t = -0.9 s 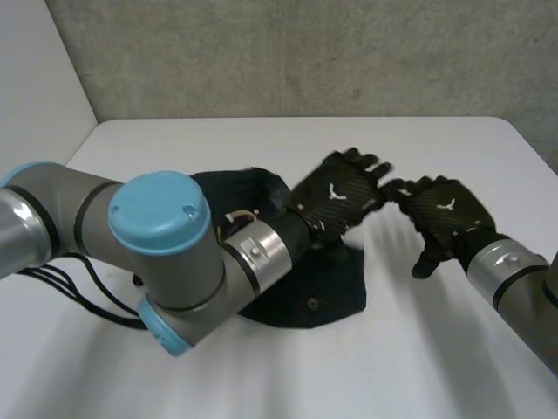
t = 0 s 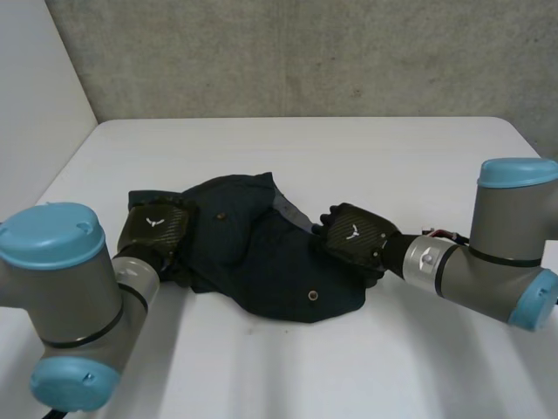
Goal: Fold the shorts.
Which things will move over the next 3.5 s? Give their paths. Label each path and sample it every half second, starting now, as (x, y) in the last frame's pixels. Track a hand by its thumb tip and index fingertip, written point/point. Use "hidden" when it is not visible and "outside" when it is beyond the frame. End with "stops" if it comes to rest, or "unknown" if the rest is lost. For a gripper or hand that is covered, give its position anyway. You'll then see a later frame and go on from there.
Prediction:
dark shorts: (251, 249) (242, 216) (235, 258) (251, 242) (249, 244) (247, 245) (242, 244) (238, 247)
left black robot hand: (194, 250)/(192, 229) (180, 144)/(182, 127) (238, 165)/(252, 130) (186, 233)/(185, 215) (213, 246)/(215, 224) (234, 253)/(237, 229) (222, 219)/(227, 198) (229, 252)/(238, 227)
right black robot hand: (333, 260)/(314, 233) (338, 251)/(327, 237) (329, 261)/(314, 237) (357, 233)/(351, 215) (350, 245)/(336, 212) (343, 264)/(322, 212) (353, 276)/(332, 219) (355, 280)/(341, 225)

